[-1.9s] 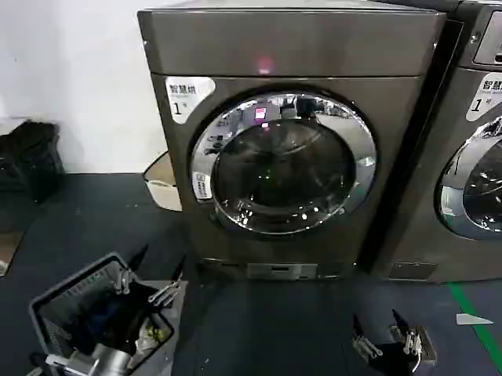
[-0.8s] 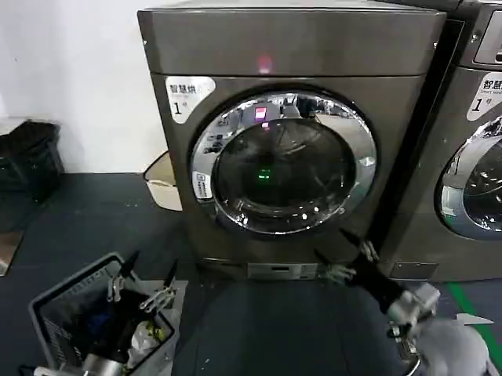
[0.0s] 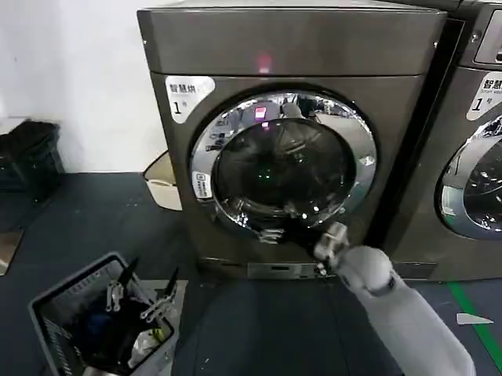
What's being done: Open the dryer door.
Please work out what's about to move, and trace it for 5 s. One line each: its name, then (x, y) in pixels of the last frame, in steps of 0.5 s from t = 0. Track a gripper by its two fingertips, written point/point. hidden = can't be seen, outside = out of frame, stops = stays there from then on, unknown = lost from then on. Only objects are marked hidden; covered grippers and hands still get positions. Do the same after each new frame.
round chrome-rimmed glass dryer door: (283, 163) (283, 163) (283, 163) (283, 164) (281, 171) (283, 183) (292, 199) (297, 208) (300, 211) (313, 221) (355, 238)
left gripper: (139, 257)/(178, 267) (138, 256)/(177, 267) (140, 256)/(179, 267) (134, 254)/(174, 265) (129, 252)/(166, 263) (108, 240)/(144, 248) (118, 217)/(147, 222) (155, 208)/(183, 222) (204, 219)/(227, 249) (244, 231)/(265, 263) (295, 251)/(314, 285)
right gripper: (248, 226)/(268, 200) (217, 213)/(238, 189) (199, 207)/(220, 185) (192, 212)/(211, 187) (191, 231)/(208, 199) (204, 264)/(214, 220) (232, 307)/(235, 259) (279, 327)/(269, 280) (331, 298)/(342, 263) (402, 260)/(427, 238) outside

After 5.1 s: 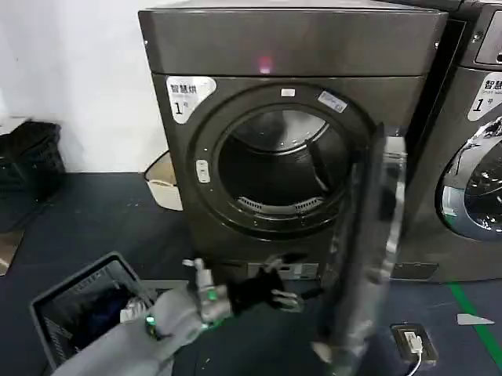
round chrome-rimmed glass dryer door: (365, 241) (428, 246) (444, 239) (460, 228) (465, 218) (466, 207) stops
left gripper: (307, 255)/(325, 290) (358, 260)/(381, 298) (396, 247)/(422, 283) (419, 234)/(446, 270) (403, 217)/(425, 251) (393, 209)/(418, 239) (427, 206)/(459, 240) (365, 209)/(389, 252) (276, 229)/(296, 262) (205, 255)/(214, 290) (135, 282)/(132, 317)

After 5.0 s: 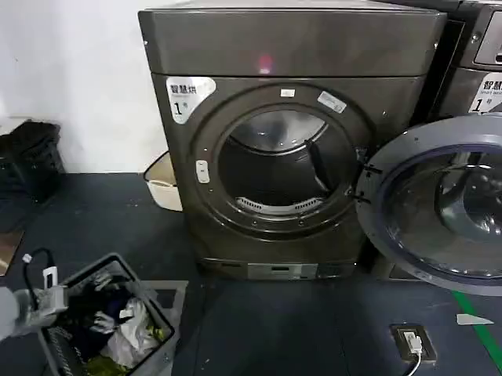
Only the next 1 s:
left gripper: (135, 282)/(132, 317) (97, 304)/(89, 353) (91, 307)/(82, 357)

